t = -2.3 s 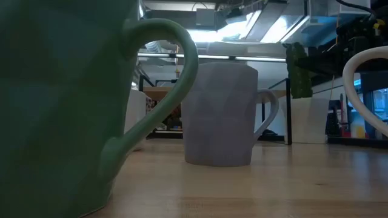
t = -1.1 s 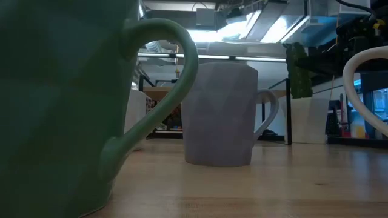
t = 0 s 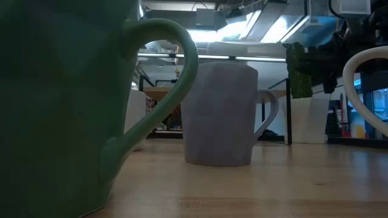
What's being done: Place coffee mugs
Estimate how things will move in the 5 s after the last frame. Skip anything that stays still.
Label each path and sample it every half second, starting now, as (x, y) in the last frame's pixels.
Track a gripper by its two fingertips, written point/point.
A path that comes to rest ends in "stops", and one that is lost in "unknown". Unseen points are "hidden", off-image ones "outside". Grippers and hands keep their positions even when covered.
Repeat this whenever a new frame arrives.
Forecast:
robot's left gripper: (108, 56)/(107, 45) (108, 45)/(106, 34) (105, 28)/(101, 16) outside outside outside outside outside outside outside outside
robot's right gripper: (295, 60)/(294, 68) (295, 62)/(294, 70) (310, 11)/(305, 21) outside (354, 8)/(339, 31) outside outside outside/(344, 41) outside/(375, 33) outside (387, 67)/(386, 68)

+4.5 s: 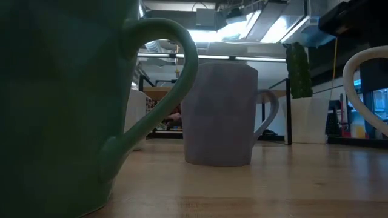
yellow mug with white handle: (371, 91) (367, 88) (314, 73) (260, 58) (255, 66) (251, 69) (250, 69) (250, 69) (244, 69) (223, 69) (205, 68)
robot's right gripper: outside (387, 67)/(386, 68) (308, 59)/(308, 59) (249, 43)/(249, 43) (256, 58)/(256, 58) (249, 63)/(249, 63) (245, 40)/(245, 41) (280, 51)/(280, 50) (259, 79)/(259, 79) (236, 85)/(237, 85) (219, 82)/(221, 83)

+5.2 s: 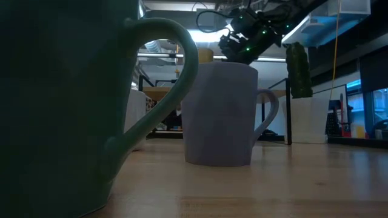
yellow mug with white handle: (198, 68) (194, 68) (194, 68) (186, 68) (177, 68) (169, 68) (168, 69) stops
robot's right gripper: (212, 82)/(213, 83) (214, 80)/(215, 80) (213, 69)/(214, 69) (200, 71)/(202, 72) (188, 74)/(190, 75) (182, 66)/(184, 67) (184, 54)/(185, 55) (172, 68)/(173, 68) (175, 66)/(176, 66) (170, 66)/(171, 66) (162, 74)/(164, 74)

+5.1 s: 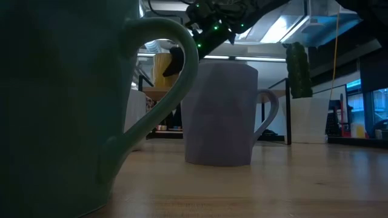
blue and white patterned mug: hidden hidden hidden hidden hidden hidden hidden (382, 84) (282, 51) (249, 63) (254, 73)
robot's right gripper: (164, 74)/(166, 74) (171, 78)/(173, 77) (171, 78)/(173, 78) (227, 52)/(226, 55) (338, 4)/(334, 10) outside outside outside (282, 52)/(282, 52) (250, 61)/(250, 61) (253, 73)/(253, 73)

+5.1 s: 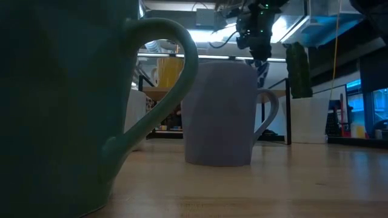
blue and white patterned mug: (255, 74) (255, 76) (254, 76) (251, 76) (249, 76) (248, 76) (246, 76) hidden hidden hidden hidden
robot's right gripper: (256, 74)/(256, 74) (258, 75)/(258, 75) (254, 75)/(254, 75) (253, 75)/(254, 75) (246, 57)/(248, 58) (268, 58)/(268, 58) (264, 79)/(264, 79) (249, 77)/(249, 77) (232, 80)/(232, 80) (228, 71)/(228, 71) (223, 55)/(223, 55)

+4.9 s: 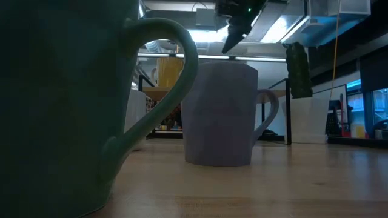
white mug: (125, 119) (125, 119) (125, 119) (125, 119) (125, 119) (125, 119) (125, 119) (138, 118) (163, 108) (198, 87) (233, 66)
robot's right gripper: (224, 54)/(224, 54) (223, 63)/(223, 63) (222, 65)/(222, 65) (197, 42)/(197, 42) (158, 59)/(156, 60) (130, 79)/(134, 80) (128, 97)/(136, 97) (142, 106)/(146, 107) (155, 111)/(155, 111) (185, 71)/(185, 71) (246, 45)/(246, 45)

